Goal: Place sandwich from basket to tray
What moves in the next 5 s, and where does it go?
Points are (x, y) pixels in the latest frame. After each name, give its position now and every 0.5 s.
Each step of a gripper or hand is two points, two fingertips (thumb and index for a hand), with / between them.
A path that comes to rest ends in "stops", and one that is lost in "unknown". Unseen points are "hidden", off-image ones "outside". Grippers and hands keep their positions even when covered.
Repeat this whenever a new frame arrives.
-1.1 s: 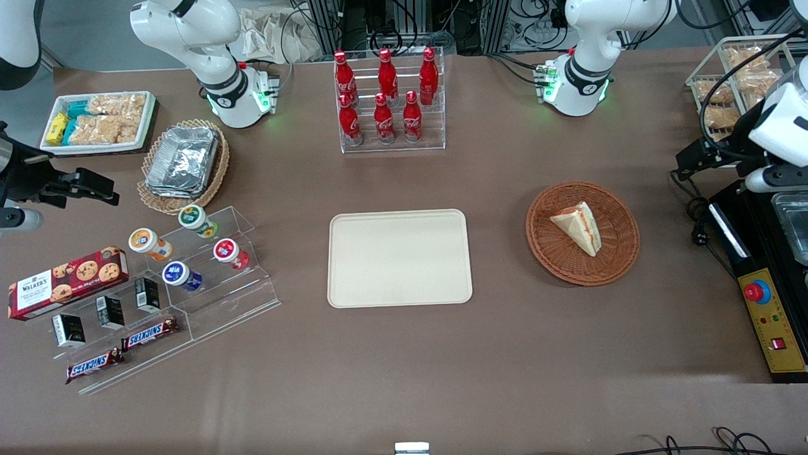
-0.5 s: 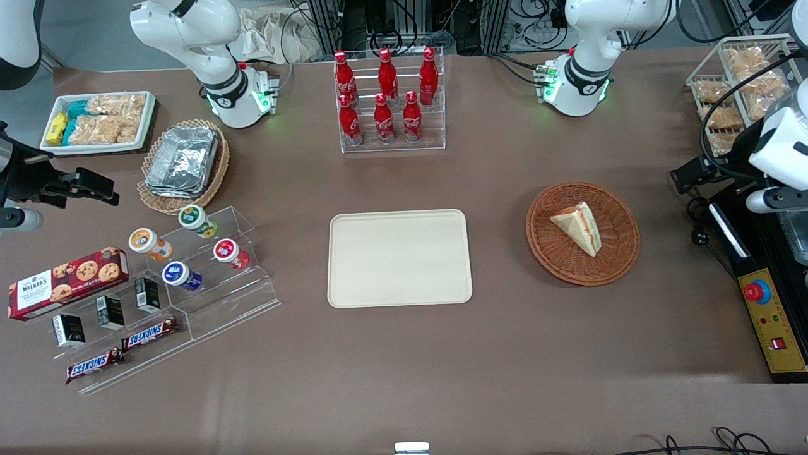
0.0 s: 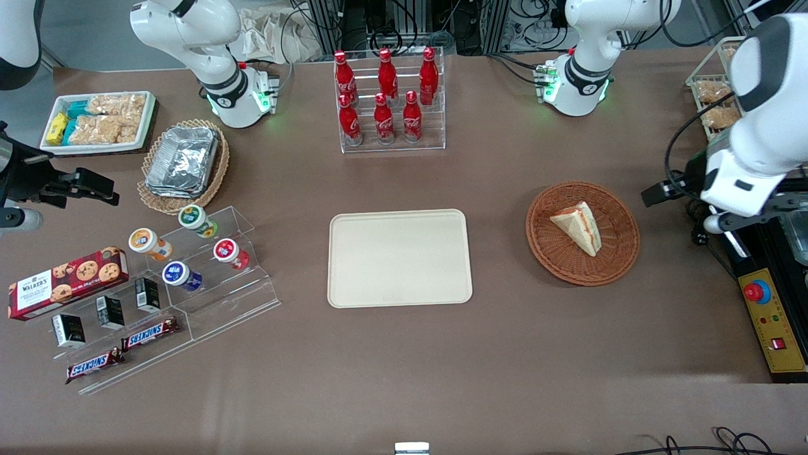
triangular wrapped sandwich: (578, 227) (578, 227) (578, 227) (583, 226) (603, 221) (623, 215) (589, 219) (504, 233) (453, 255) (451, 266) (451, 267)
human hand: outside outside outside outside outside outside outside outside (557, 19)/(558, 29) (473, 20)/(477, 30) (358, 29)/(364, 41)
gripper: (646, 204)/(689, 189) (610, 215)/(639, 193) (582, 230)/(605, 206) (572, 231)/(593, 209) (573, 229)/(582, 220) (606, 215)/(613, 209) (601, 199)/(612, 195) (494, 206)/(506, 205) (451, 239)/(460, 238) (447, 253)/(456, 253) (444, 260)/(461, 260)

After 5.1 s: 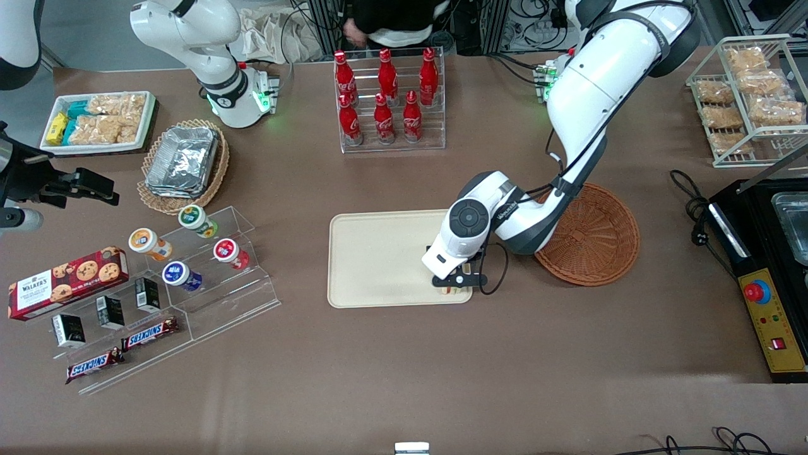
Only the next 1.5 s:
human hand: (346, 30)/(352, 42) (277, 49)/(290, 55) outside outside
gripper: (442, 261)/(462, 260) (440, 273)/(477, 267) (542, 259)/(585, 243) (637, 212)/(688, 208)

